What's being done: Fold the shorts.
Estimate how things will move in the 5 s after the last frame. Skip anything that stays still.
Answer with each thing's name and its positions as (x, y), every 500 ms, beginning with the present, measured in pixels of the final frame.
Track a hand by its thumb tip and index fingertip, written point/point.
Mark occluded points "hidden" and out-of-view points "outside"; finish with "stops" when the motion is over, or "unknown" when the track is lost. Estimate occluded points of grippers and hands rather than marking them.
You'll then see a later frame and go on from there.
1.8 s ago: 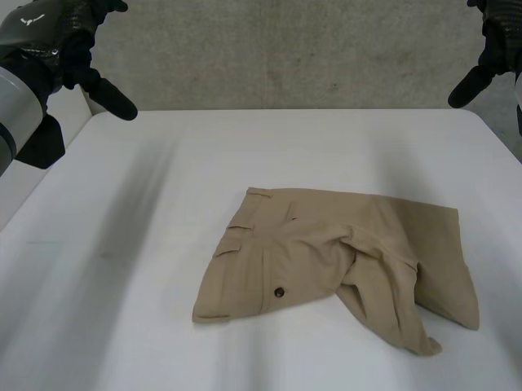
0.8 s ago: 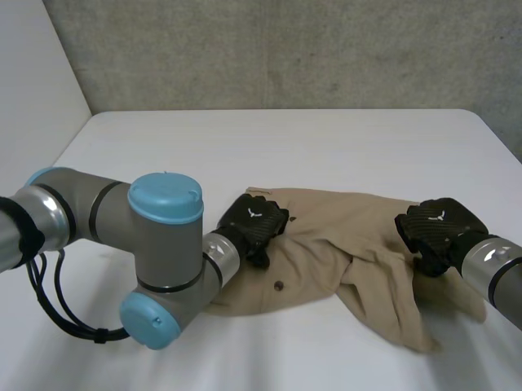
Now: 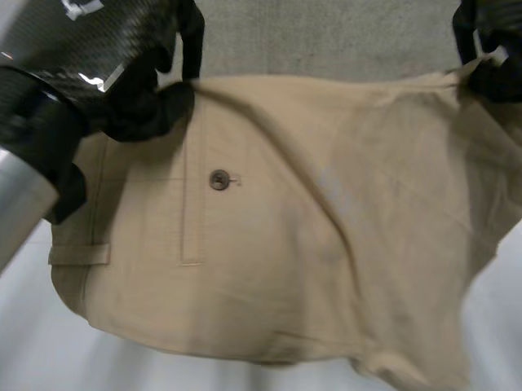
khaki shorts: (290, 220) (322, 275) (322, 275) (324, 274) (306, 262) (305, 265) (304, 268) (300, 264) (228, 200) (163, 178) (224, 281)
left robot hand: (184, 91)/(192, 75) (234, 204)/(253, 138) (189, 259)/(210, 195) (200, 292)/(207, 268) (181, 187)/(188, 171) (186, 256)/(197, 220) (191, 324)/(206, 268) (171, 274)/(180, 238) (155, 226)/(160, 208) outside (294, 296)/(332, 220)
right robot hand: (473, 81)/(468, 62) (376, 182)/(356, 129) (400, 286)/(365, 212) (402, 324)/(388, 300) (422, 215)/(412, 198) (403, 217)/(394, 199) (385, 218)/(377, 200) (415, 223)/(404, 172) (443, 231)/(431, 155) (445, 241)/(435, 168) (421, 262)/(393, 191)

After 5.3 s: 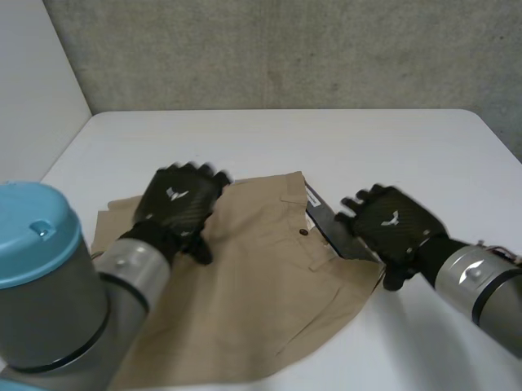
khaki shorts: (224, 281) (226, 262) (227, 252) (228, 255) (229, 259) (229, 260) (243, 236) (259, 244) (265, 248) (268, 229) (271, 210)
left robot hand: (206, 259)/(226, 181) (190, 308)/(210, 231) (184, 344)/(204, 269) (192, 360)/(212, 290) (199, 376)/(220, 310) (202, 373)/(221, 324) (171, 286)/(184, 256) (162, 240)/(173, 220) (171, 248)/(185, 224) (173, 257)/(192, 219) (176, 265)/(200, 215)
right robot hand: (391, 285)/(338, 218) (374, 238)/(351, 203) (364, 212)/(358, 196) (364, 219)/(358, 203) (364, 226)/(358, 209) (365, 231)/(358, 214) (389, 202)/(379, 184) (390, 208)/(371, 186) (378, 231)/(357, 207) (374, 240)/(358, 217) (370, 249)/(359, 228)

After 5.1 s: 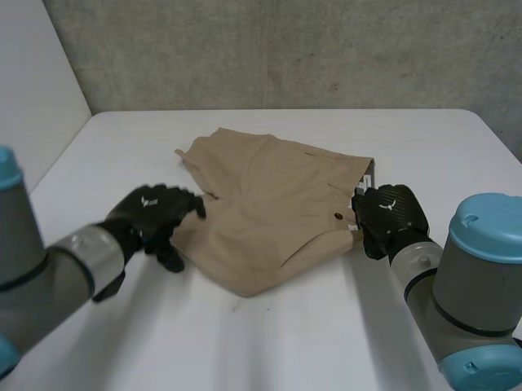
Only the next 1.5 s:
khaki shorts: (272, 206) (269, 204) (268, 200) (277, 196)
left robot hand: (177, 267)/(201, 214) (187, 278)/(207, 233) (202, 261)/(221, 216) (207, 222)/(216, 201)
right robot hand: (369, 251)/(360, 230) (366, 259)/(356, 236) (365, 267)/(353, 241) (363, 273)/(352, 247)

